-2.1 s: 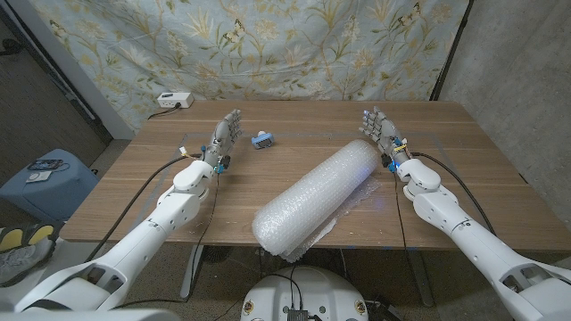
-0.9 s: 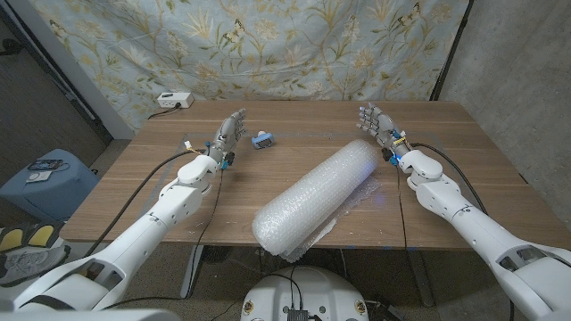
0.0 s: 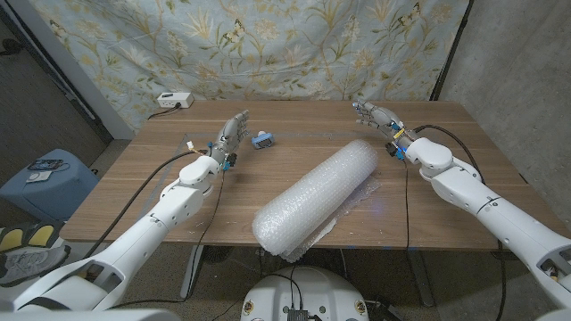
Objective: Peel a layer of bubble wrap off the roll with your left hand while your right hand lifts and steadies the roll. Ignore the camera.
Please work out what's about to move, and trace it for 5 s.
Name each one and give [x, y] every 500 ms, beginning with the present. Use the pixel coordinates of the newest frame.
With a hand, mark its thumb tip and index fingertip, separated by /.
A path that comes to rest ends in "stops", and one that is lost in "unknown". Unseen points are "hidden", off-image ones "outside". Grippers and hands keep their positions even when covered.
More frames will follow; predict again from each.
right robot hand: [356, 106]/[360, 102] [352, 105]/[351, 102] [348, 108]/[342, 104] [340, 112]/[336, 107] [332, 118]/[331, 110] [331, 133]/[327, 118] [335, 146]/[326, 130] [336, 153]/[324, 135] [337, 163]/[322, 140] [338, 174]/[319, 145] [336, 180]/[314, 151]

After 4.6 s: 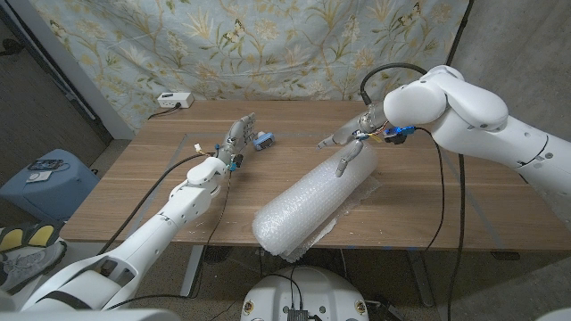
right robot hand: [338, 176]/[319, 146] [336, 181]/[313, 152] [333, 187]/[308, 158] [327, 190]/[300, 162] [321, 195]/[293, 168] [322, 198]/[293, 172] [325, 203]/[296, 178] [326, 207]/[296, 183] [324, 209]/[294, 185] stops

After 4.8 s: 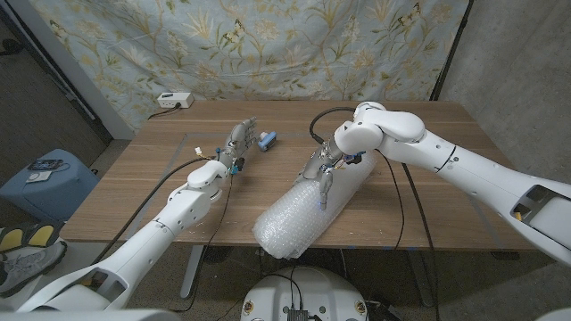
bubble wrap roll: [315, 199] [315, 197] [315, 196] [315, 194] [316, 192] [315, 187] [315, 181] [315, 173] [319, 163] [322, 155] [326, 148]
left robot hand: [246, 126]/[255, 118] [245, 124]/[253, 116] [243, 123]/[251, 114] [242, 121]/[250, 112] [241, 120]/[249, 112] [241, 120]/[250, 112] [240, 119]/[249, 111] [240, 118]/[248, 109] [243, 116]/[252, 107] [247, 113]/[257, 104] [252, 111]/[261, 102]
right robot hand: [322, 209]/[294, 185] [321, 207]/[295, 183] [320, 206]/[296, 181] [320, 205]/[298, 180] [320, 203]/[300, 177] [319, 197]/[300, 172] [316, 189]/[301, 163] [316, 179]/[304, 153] [317, 169]/[310, 143] [320, 157]/[317, 133] [321, 147]/[323, 125]

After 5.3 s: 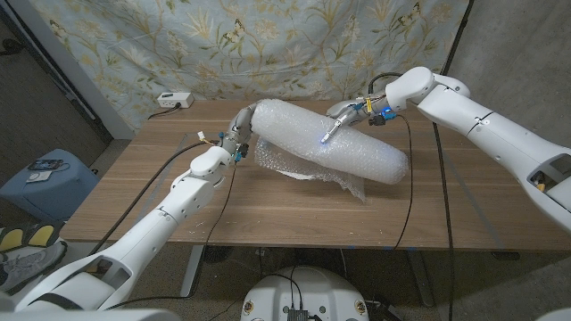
bubble wrap roll: [327, 144] [330, 139] [333, 135] [337, 132] [340, 129] [339, 126] [338, 122] [338, 119] [338, 117] stops
left robot hand: [253, 110]/[263, 102] [255, 110]/[266, 102] [257, 110]/[268, 102] [259, 111]/[271, 103] [265, 112]/[279, 104] [271, 114]/[284, 108] [275, 116]/[288, 110] [282, 119]/[295, 113] [289, 121]/[303, 116] [297, 123]/[312, 119] [301, 124]/[316, 121]
right robot hand: [322, 142]/[325, 121] [323, 135]/[328, 117] [325, 128]/[331, 113] [329, 122]/[335, 110] [331, 118]/[337, 108] [330, 114]/[337, 105] [329, 110]/[336, 102] [329, 106]/[335, 100] [329, 103]/[335, 98] [328, 101]/[334, 97] [327, 99]/[332, 96]

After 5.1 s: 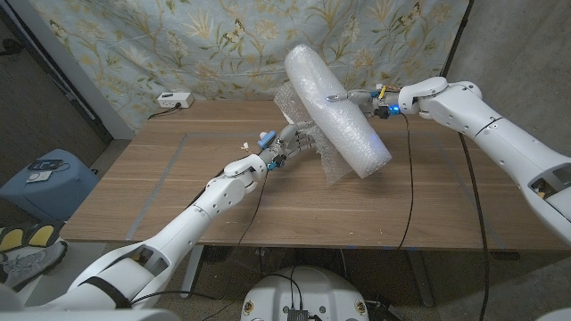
bubble wrap roll: [335, 113] [333, 113] [332, 114] [331, 117] [332, 119] [332, 121] [331, 123] [332, 125] [334, 129] stops
left robot hand: [302, 124]/[317, 121] [303, 124]/[319, 122] [305, 125]/[321, 123] [306, 126]/[321, 124] [307, 128]/[322, 125] [307, 128]/[323, 126] [306, 128]/[323, 127] [306, 129]/[323, 127] [306, 129]/[323, 128] stops
right robot hand: [327, 98]/[332, 95] [325, 97]/[330, 97] [325, 97]/[328, 98] [325, 99]/[327, 101] [325, 102]/[327, 104] [326, 103]/[327, 107] [326, 103]/[327, 109] [327, 103]/[327, 111] [328, 105]/[327, 116] [329, 107]/[328, 120] [330, 109]/[329, 123]

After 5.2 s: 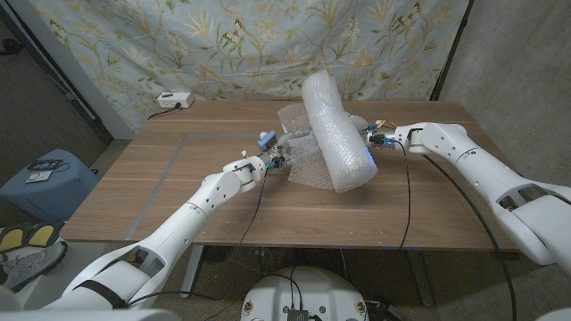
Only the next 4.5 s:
right robot hand: [331, 110]/[329, 124] [332, 113]/[329, 128] [332, 116]/[329, 130] [332, 118]/[329, 132] [332, 120]/[328, 134] [332, 122]/[329, 136] [334, 123]/[331, 138] stops

